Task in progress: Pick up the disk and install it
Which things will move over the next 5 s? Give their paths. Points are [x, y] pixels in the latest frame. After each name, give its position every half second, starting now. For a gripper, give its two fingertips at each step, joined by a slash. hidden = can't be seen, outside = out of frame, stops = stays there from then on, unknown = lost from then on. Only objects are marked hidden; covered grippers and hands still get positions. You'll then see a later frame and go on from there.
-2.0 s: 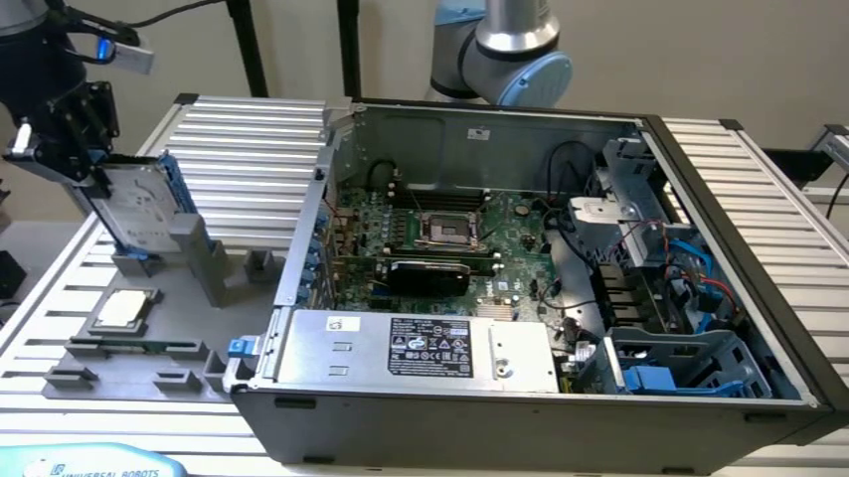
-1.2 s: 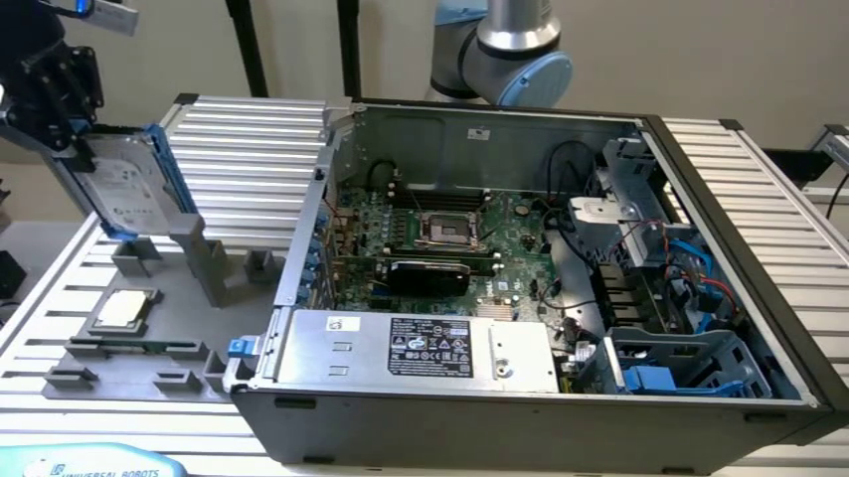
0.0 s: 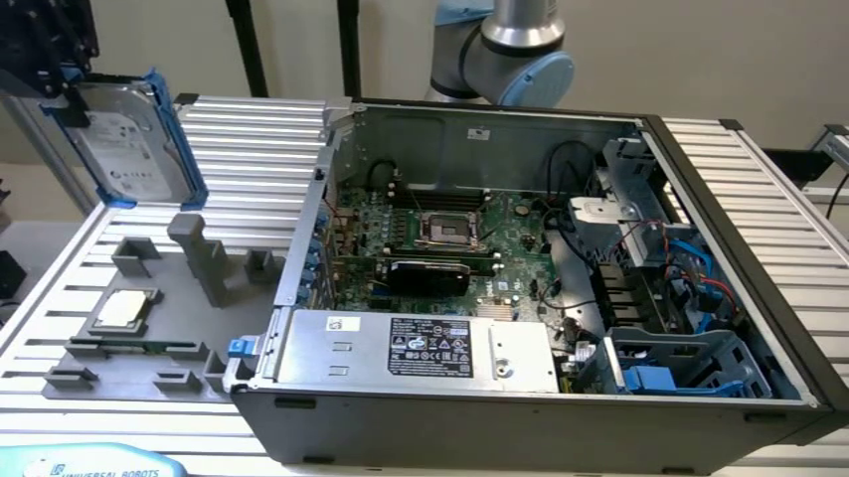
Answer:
hard disk in blue caddy: [131, 142] [143, 123] [156, 104] [169, 87] [187, 75] [211, 71] [234, 66] [258, 63] [285, 64] [311, 66] [338, 70]
gripper: [91, 112]/[79, 125] [102, 91]/[90, 104] [116, 68]/[104, 81] [130, 46]/[118, 59] [149, 32]/[137, 44] [171, 24]/[160, 36] [196, 19]/[186, 31] [222, 18]/[213, 30] [248, 18]/[241, 30] [275, 21]/[269, 34] [302, 26]/[297, 39]

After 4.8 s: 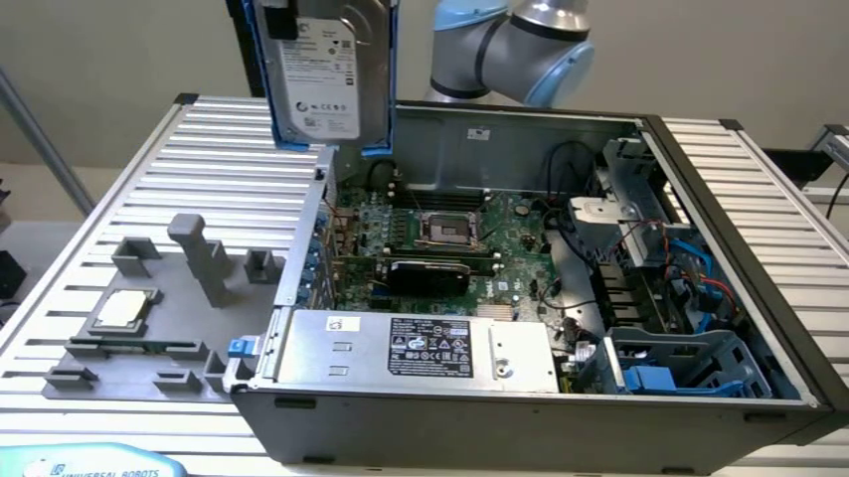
hard disk in blue caddy: [326, 68] [354, 73] [382, 79] [410, 84] [438, 90] [471, 97] [502, 105] [529, 117] [555, 131] [578, 145] [602, 161]
gripper: [291, 24]/[285, 37] [318, 29]/[313, 42] [346, 35]/[343, 48] [375, 40]/[373, 54] [404, 46]/[403, 60] [434, 53]/[435, 68] [464, 62]/[466, 77] [490, 73]/[493, 89] [512, 86]/[517, 104] [535, 101]/[541, 120] [559, 116]/[566, 136]

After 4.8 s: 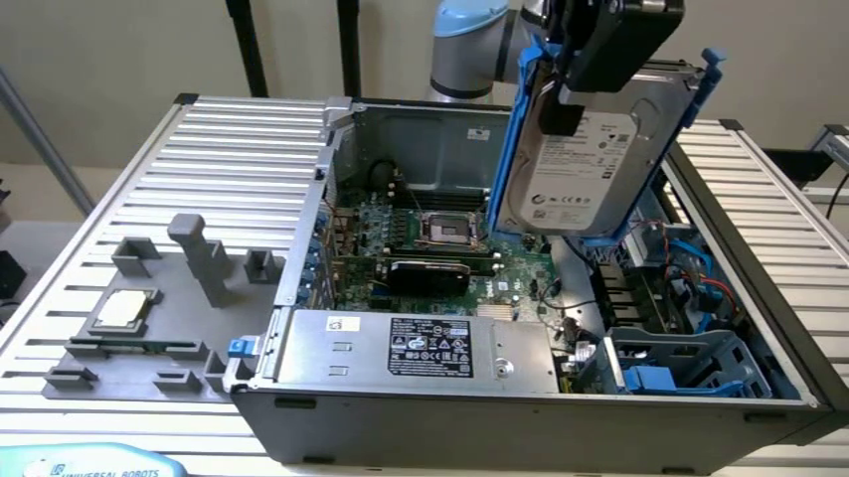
hard disk in blue caddy: [592, 154] [618, 171] [645, 189] [671, 208] [697, 226] [722, 244] [742, 258] [752, 266] [761, 274] stops
gripper: [549, 110]/[556, 130] [574, 126]/[583, 147] [601, 144]/[611, 166] [629, 163]/[641, 188] [658, 184]/[673, 209] [694, 201]/[710, 228] [729, 215]/[747, 243] [746, 225]/[766, 253] stops

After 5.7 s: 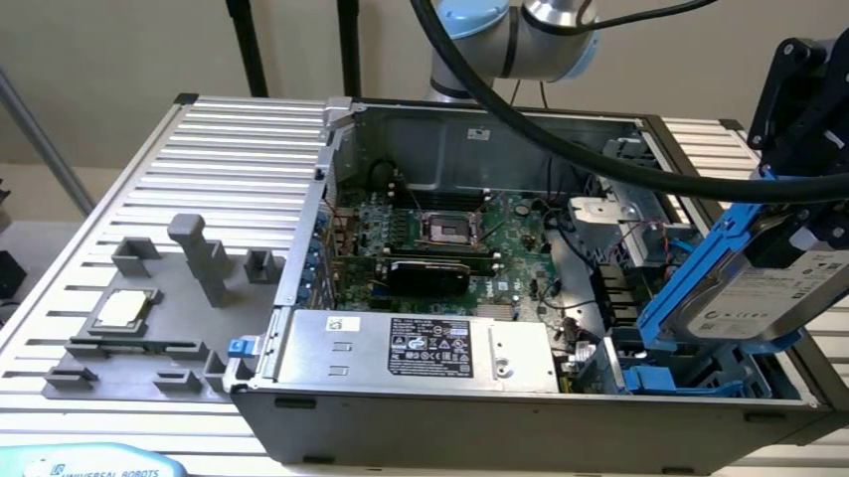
hard disk in blue caddy: [761, 274] [757, 278] [752, 281] [747, 285] [742, 288] [740, 291] [738, 292] [736, 294] stops
gripper: [745, 228]/[764, 257] [738, 232]/[757, 260] [729, 237]/[748, 266] [726, 241]/[745, 269] [721, 246]/[740, 275] [718, 250]/[736, 279] [715, 252]/[733, 281] [712, 253]/[730, 281] [712, 254]/[729, 283] stops

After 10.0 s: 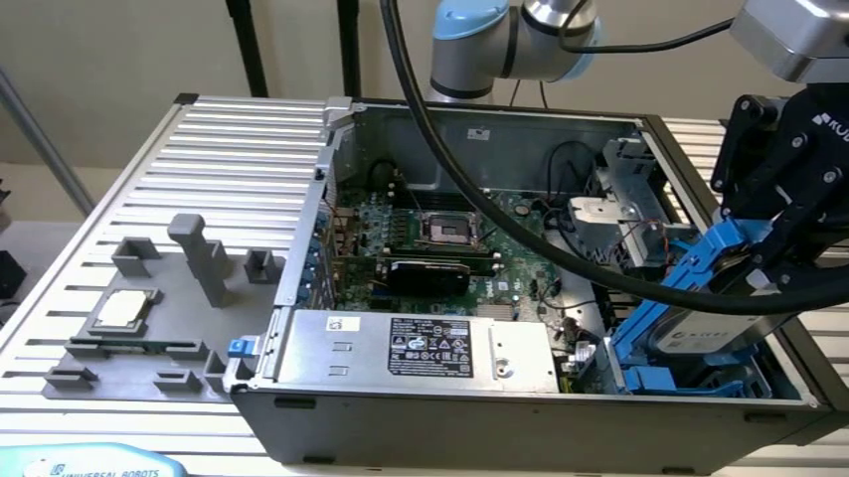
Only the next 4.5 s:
hard disk in blue caddy: [730, 299] [731, 300] [732, 302] [730, 303] [726, 304] [724, 307] [721, 310] [718, 312] [715, 315] [712, 318]
gripper: [710, 260]/[727, 289] [713, 260]/[729, 289] [715, 262]/[732, 291] [714, 263]/[731, 292] [707, 264]/[724, 292] [705, 265]/[722, 294] [704, 268]/[720, 296] [699, 271]/[715, 300] [695, 274]/[711, 302] [692, 275]/[707, 303]

